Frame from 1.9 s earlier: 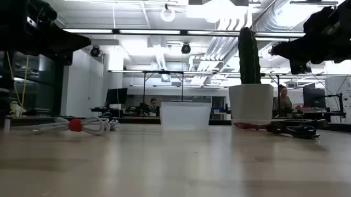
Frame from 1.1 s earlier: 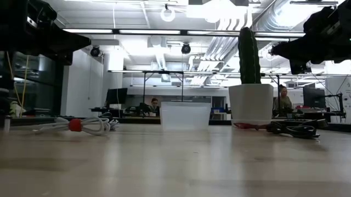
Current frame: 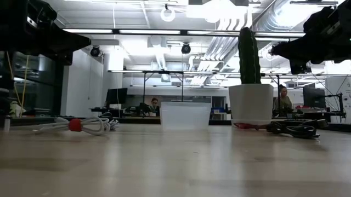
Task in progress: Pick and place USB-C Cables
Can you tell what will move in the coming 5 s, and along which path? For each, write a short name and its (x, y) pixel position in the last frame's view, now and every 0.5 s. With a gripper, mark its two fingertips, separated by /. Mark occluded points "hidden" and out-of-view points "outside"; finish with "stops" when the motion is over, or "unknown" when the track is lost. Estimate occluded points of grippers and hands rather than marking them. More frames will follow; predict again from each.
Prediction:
robot's right gripper: (272, 52)/(272, 52) (272, 52)/(272, 52) (272, 52)/(272, 52) (272, 52)/(272, 52) (272, 48)/(272, 48) outside outside/(248, 12) (287, 47)/(291, 60) (280, 83)/(291, 87) (279, 121)/(289, 116) (281, 136)/(290, 129)

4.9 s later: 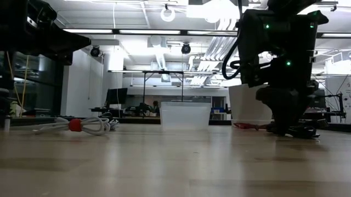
black coiled cable: (292, 130) (292, 130) (290, 130) (290, 130) (290, 130) (291, 129) (292, 129) (262, 112) (213, 73) (196, 45) (195, 40)
robot's right gripper: (280, 136)/(290, 128) (283, 137)/(289, 131) (279, 131)/(284, 130) (285, 142)/(291, 139) (283, 139)/(289, 137) (285, 138)/(286, 138) (286, 138)/(287, 138) (255, 115)/(255, 115) (195, 66)/(195, 66) (191, 37)/(191, 38) (191, 29)/(191, 29)

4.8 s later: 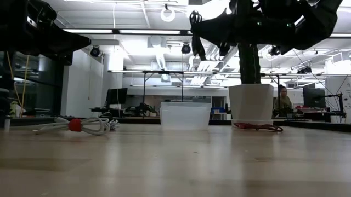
black coiled cable: (197, 36) (192, 46) (187, 56) (182, 66) (181, 101) (184, 115) (187, 119) stops
robot's right gripper: (191, 28)/(191, 29) (191, 29)/(191, 29) (184, 35)/(184, 35) (175, 66)/(175, 67) (177, 104)/(177, 104) (180, 118)/(181, 118) (179, 119)/(181, 118) (177, 119)/(183, 118) (180, 101)/(188, 100) (203, 72)/(209, 71) (225, 33)/(228, 44)

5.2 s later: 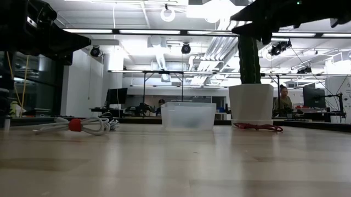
robot's left gripper: (89, 41)/(89, 41) (90, 42)/(89, 41) (90, 39)/(90, 39) (90, 28)/(89, 28) (110, 50)/(109, 45) (101, 95)/(107, 93) (116, 108)/(123, 106) (109, 123)/(116, 123) (105, 127)/(115, 126) (96, 130)/(105, 130) (93, 128)/(99, 129)

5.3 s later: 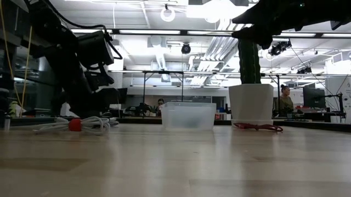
gray coiled cable: (90, 123) (122, 62) (130, 23) (110, 29) (105, 29) (121, 30) (168, 45) (182, 82) (180, 100) (178, 109) (177, 110)
translucent plastic bin: (188, 116) (188, 116) (188, 116) (188, 116) (188, 116) (188, 116) (188, 116) (188, 116) (187, 116) (184, 115) (181, 110)
robot's left gripper: (97, 128)/(97, 128) (131, 62)/(131, 62) (140, 15)/(140, 15) (116, 25)/(116, 25) (111, 24)/(111, 24) (124, 17)/(124, 17) (180, 37)/(180, 37) (191, 84)/(191, 84) (188, 100)/(188, 100) (183, 109)/(183, 109) (183, 110)/(183, 110)

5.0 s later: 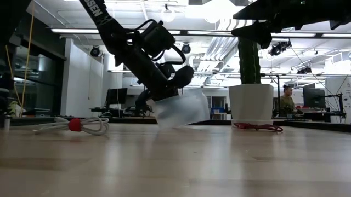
gray coiled cable: (177, 110) (179, 109) (179, 111) (181, 119) stops
robot's left gripper: (182, 110)/(182, 110) (188, 108)/(188, 107) (187, 108)/(189, 107) (186, 108)/(189, 107) (193, 77)/(195, 74) outside outside outside (120, 0)/outside outside (123, 0)/outside

